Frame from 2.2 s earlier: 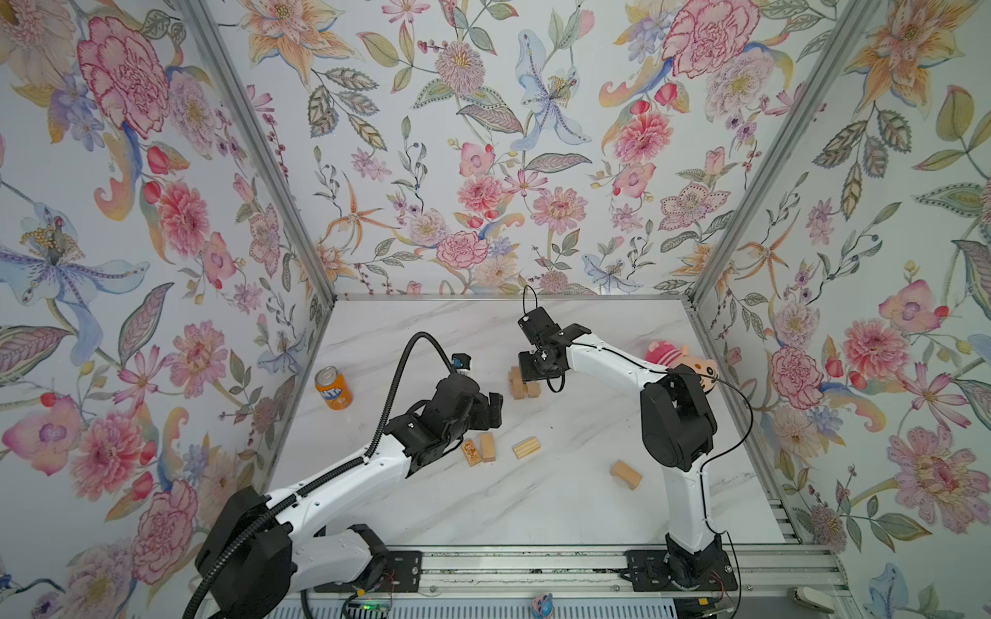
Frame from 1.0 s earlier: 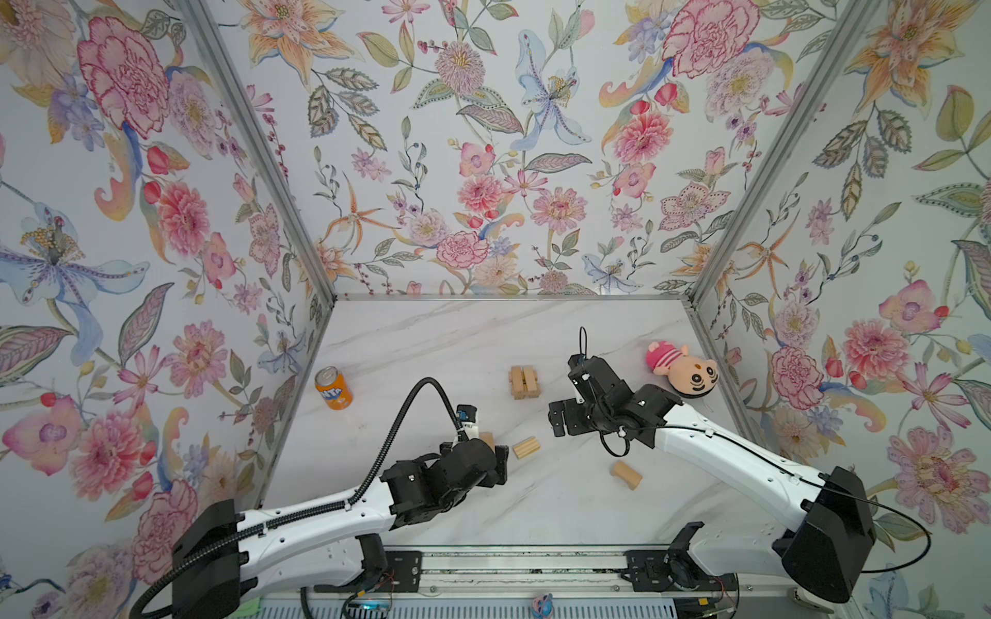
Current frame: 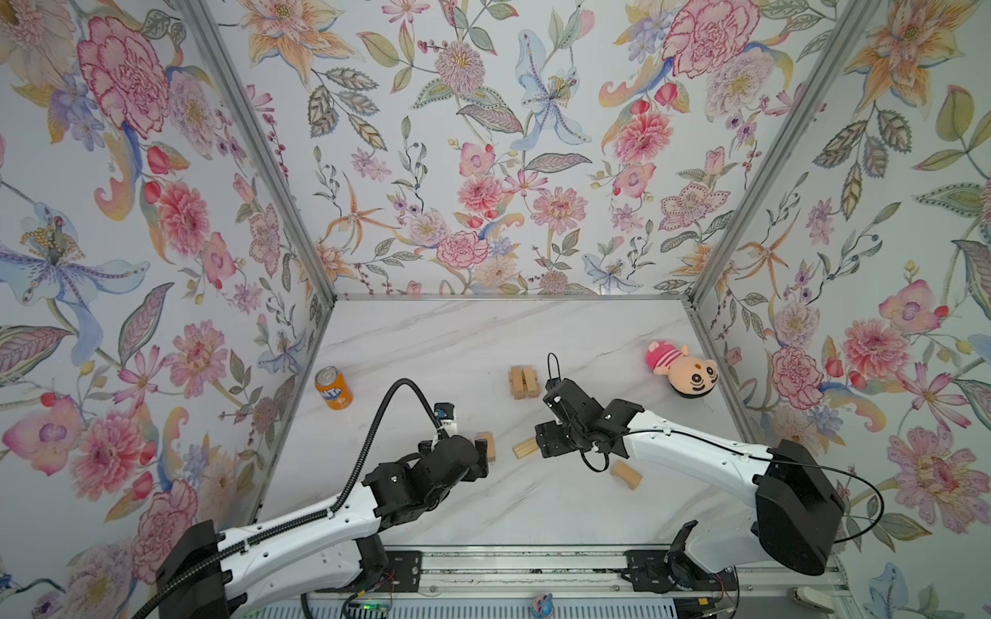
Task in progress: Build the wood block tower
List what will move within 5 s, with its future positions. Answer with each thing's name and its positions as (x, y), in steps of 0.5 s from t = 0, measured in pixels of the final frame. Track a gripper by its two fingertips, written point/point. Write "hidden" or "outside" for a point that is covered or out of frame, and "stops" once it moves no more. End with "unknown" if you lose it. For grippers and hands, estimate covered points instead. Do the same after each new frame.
robot's left gripper: (447, 443)/(486, 443) (440, 443)/(478, 442) (435, 439)/(473, 438) (438, 429)/(475, 430) (438, 423)/(475, 424) (435, 417)/(473, 417) (433, 412)/(470, 411) (429, 413)/(467, 411) stops
robot's right gripper: (538, 441)/(567, 432) (523, 442)/(553, 433) (522, 437)/(549, 430) (526, 430)/(553, 427) (527, 431)/(555, 425) (525, 442)/(551, 434) (518, 447)/(542, 439) (514, 450)/(540, 441) stops

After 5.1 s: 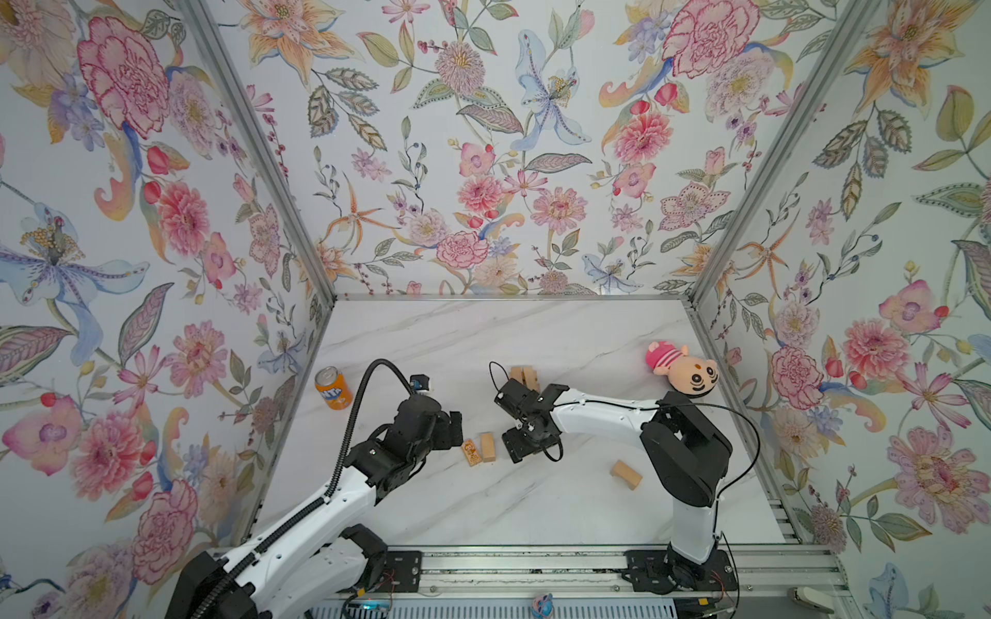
robot's right gripper: (512, 455)/(538, 443) (517, 454)/(538, 445) (518, 447)/(540, 438) (518, 380)/(541, 376) stops

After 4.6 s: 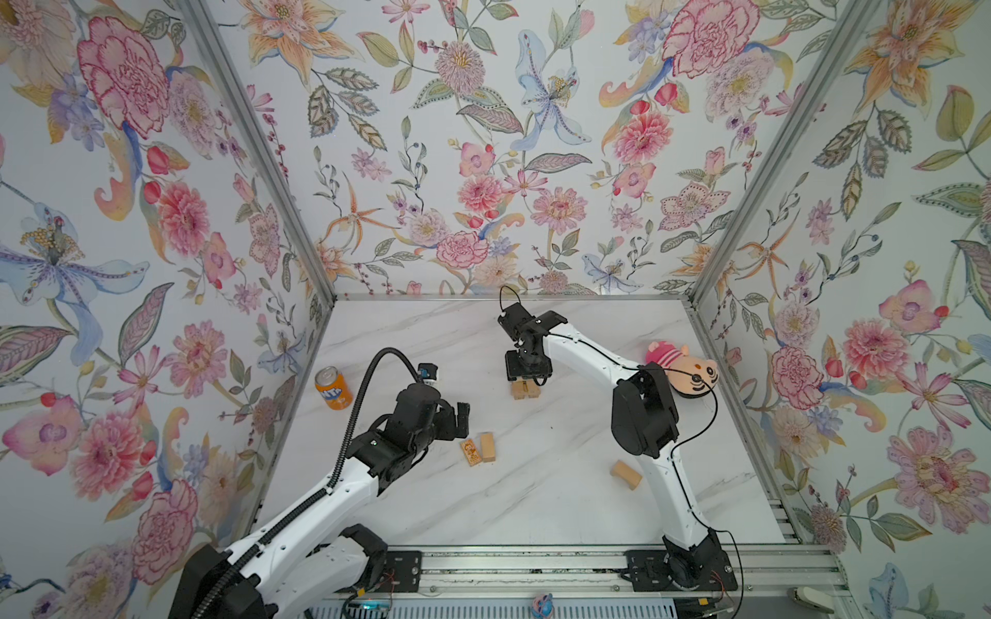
robot's left gripper: (428, 405)/(468, 407) (427, 404)/(467, 406) (427, 404)/(467, 406) (434, 413)/(473, 415) (449, 429)/(489, 432) (436, 417)/(478, 417) (424, 409)/(464, 408) stops
robot's right gripper: (513, 376)/(535, 375) (510, 376)/(537, 374) (509, 371)/(545, 367) (540, 369)/(581, 363) (559, 404)/(600, 399) (524, 381)/(557, 378) (505, 372)/(537, 369) (508, 377)/(538, 373) stops

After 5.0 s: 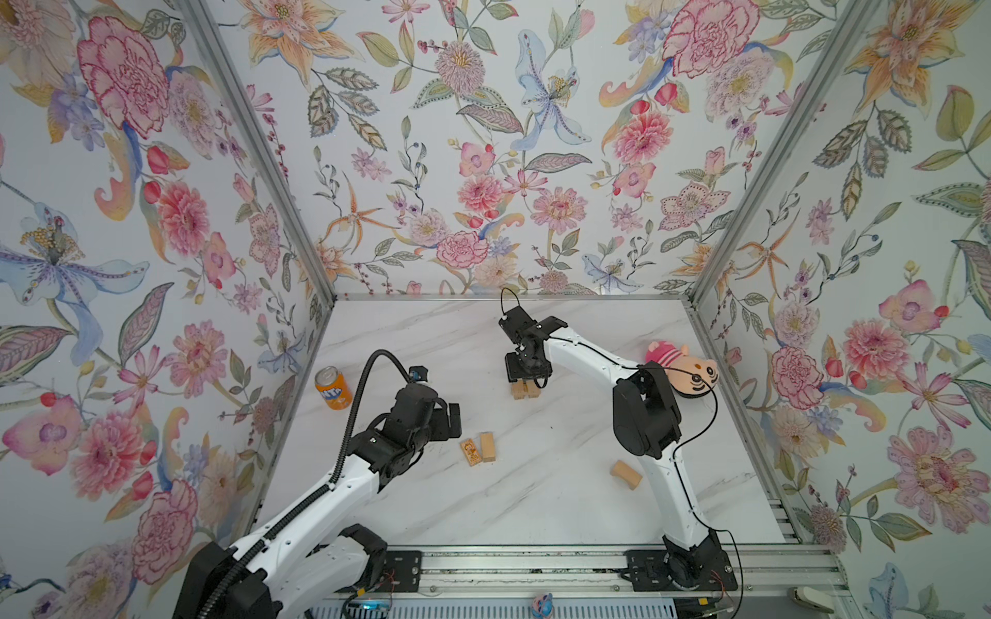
robot's left gripper: (418, 411)/(458, 410) (418, 411)/(458, 409) (417, 411)/(457, 410) (416, 411)/(456, 410) (416, 412)/(456, 410) (417, 416)/(457, 415) (454, 426)/(492, 444) (473, 435)/(505, 464) (477, 423)/(490, 463) (481, 422)/(491, 462) (480, 409)/(507, 426)
robot's right gripper: (513, 377)/(534, 373) (513, 376)/(534, 373) (511, 376)/(533, 373) (511, 376)/(533, 373) (506, 379)/(540, 375) (521, 359)/(560, 354) (567, 421)/(608, 415) (580, 440)/(618, 433) (586, 440)/(622, 435) (593, 435)/(629, 432) (599, 441)/(633, 439)

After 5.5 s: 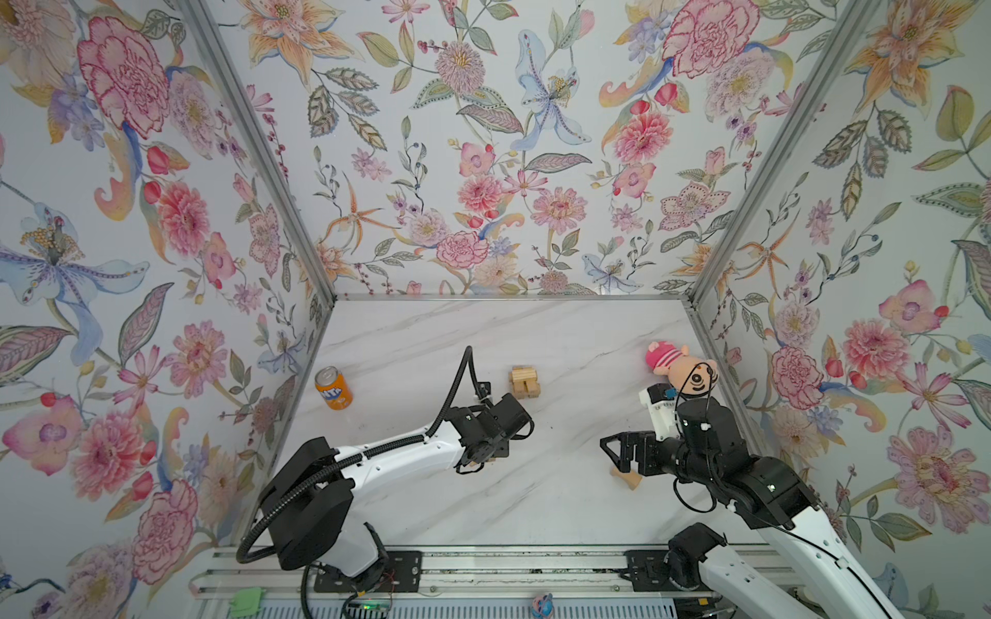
robot's left gripper: (474, 437)/(499, 437) (475, 444)/(496, 444) (476, 443)/(494, 443) (480, 443)/(493, 443) (481, 442)/(494, 442) (493, 410)/(506, 410) (508, 365)/(521, 365) stops

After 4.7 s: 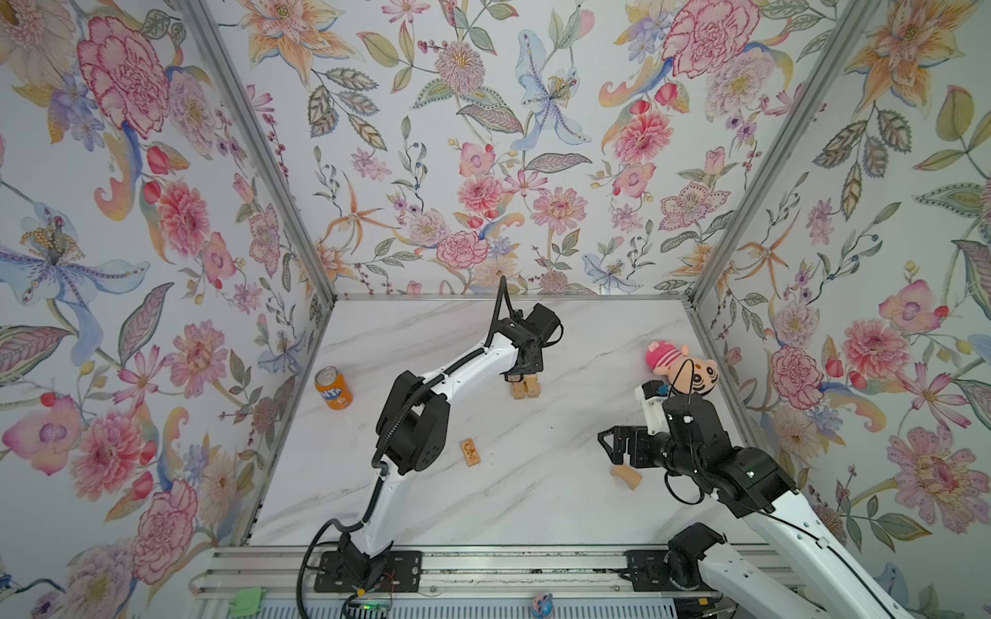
robot's left gripper: (512, 364)/(524, 363) (512, 364)/(524, 363) (512, 366)/(524, 365) (513, 368)/(524, 367) (512, 370)/(524, 369) (510, 371)/(525, 370) (509, 348)/(531, 347) (459, 383)/(502, 381) (438, 420)/(479, 419) (452, 420)/(492, 421) (457, 410)/(496, 411)
robot's right gripper: (599, 437)/(637, 436) (600, 436)/(637, 436) (599, 437)/(637, 436) (597, 435)/(635, 435) (597, 435)/(634, 435) (597, 435)/(635, 435) (598, 435)/(635, 435) (599, 449)/(639, 456) (603, 466)/(643, 480) (603, 468)/(643, 483) (595, 464)/(633, 480)

